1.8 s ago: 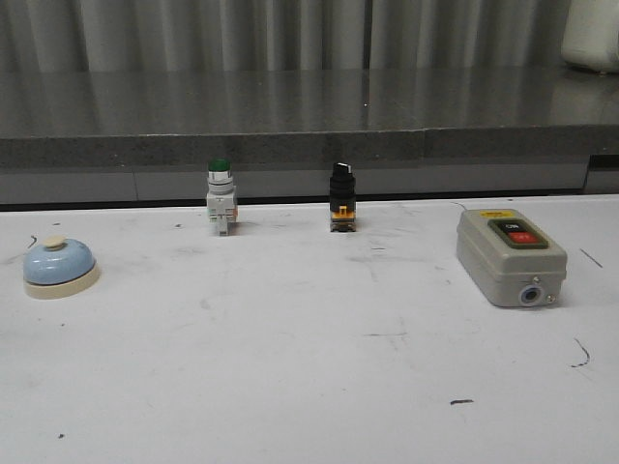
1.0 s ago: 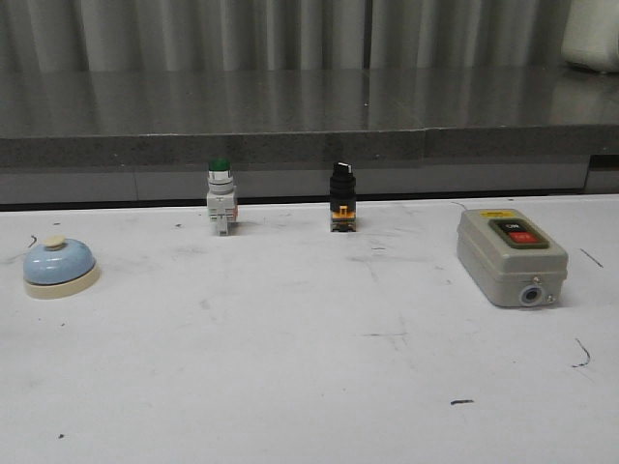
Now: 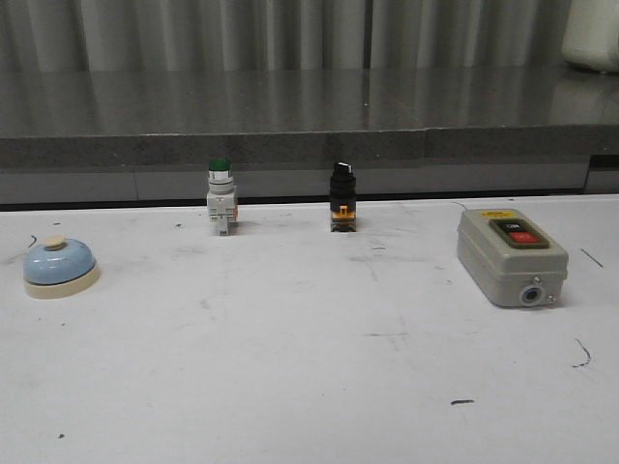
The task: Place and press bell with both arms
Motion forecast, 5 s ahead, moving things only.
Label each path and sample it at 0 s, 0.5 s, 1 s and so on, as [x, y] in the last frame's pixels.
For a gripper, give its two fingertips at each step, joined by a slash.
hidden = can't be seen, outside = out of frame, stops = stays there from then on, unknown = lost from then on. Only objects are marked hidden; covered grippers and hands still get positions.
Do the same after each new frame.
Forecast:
blue and cream bell: [60, 268] [60, 268] [60, 268] [60, 268] [60, 268] [56, 267] [87, 246] [197, 242] [311, 280] [313, 285] [314, 285]
robot's left gripper: outside outside outside outside outside/[53, 221] [23, 277]/[88, 281] [41, 279]/[91, 281] [202, 237]/[250, 248] [302, 284]/[350, 302] [302, 288]/[355, 308] [275, 203]/[334, 217]

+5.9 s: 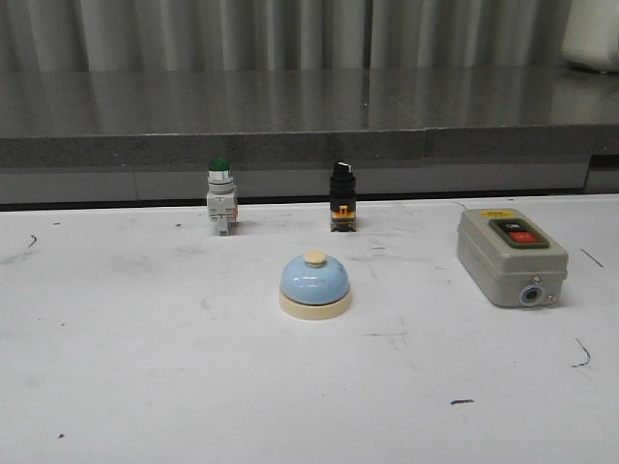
robot's right gripper: outside outside outside [369, 79]/[369, 79] [305, 218]/[305, 218] [325, 119]/[325, 119] outside outside stops

